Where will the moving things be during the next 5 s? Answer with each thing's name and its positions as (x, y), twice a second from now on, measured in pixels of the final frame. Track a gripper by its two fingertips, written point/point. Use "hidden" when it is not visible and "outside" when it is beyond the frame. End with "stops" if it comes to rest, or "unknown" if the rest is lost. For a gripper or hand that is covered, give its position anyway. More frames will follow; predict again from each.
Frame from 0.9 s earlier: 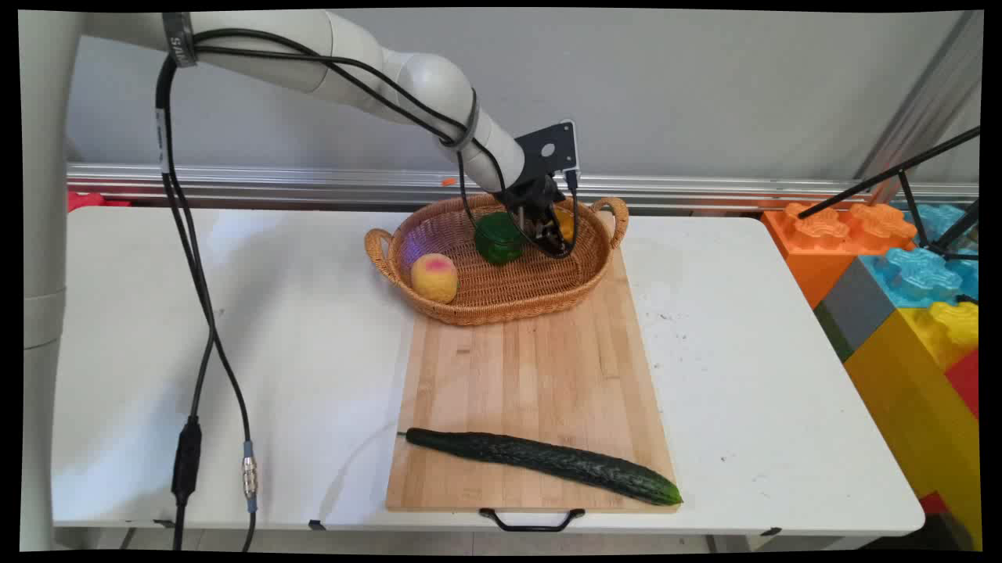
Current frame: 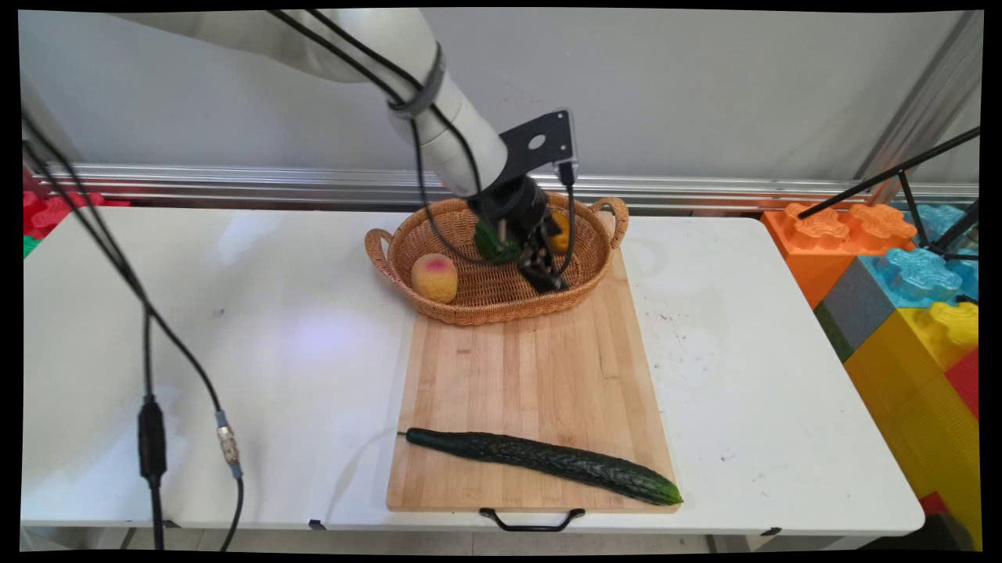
long dark green cucumber: (545, 460) (545, 460) (545, 460) (545, 460) (545, 460) (545, 460) (551, 454) (568, 429) (563, 292) (536, 226) (524, 234)
black robot gripper: (556, 289)/(559, 242) (539, 355)/(548, 286) (519, 420)/(539, 339) (503, 461)/(531, 377) (505, 470)/(527, 392) (507, 478)/(523, 407) (526, 468)/(532, 435) (541, 441)/(547, 410) (531, 305)/(537, 277) (513, 238)/(518, 215) (502, 246)/(508, 222)

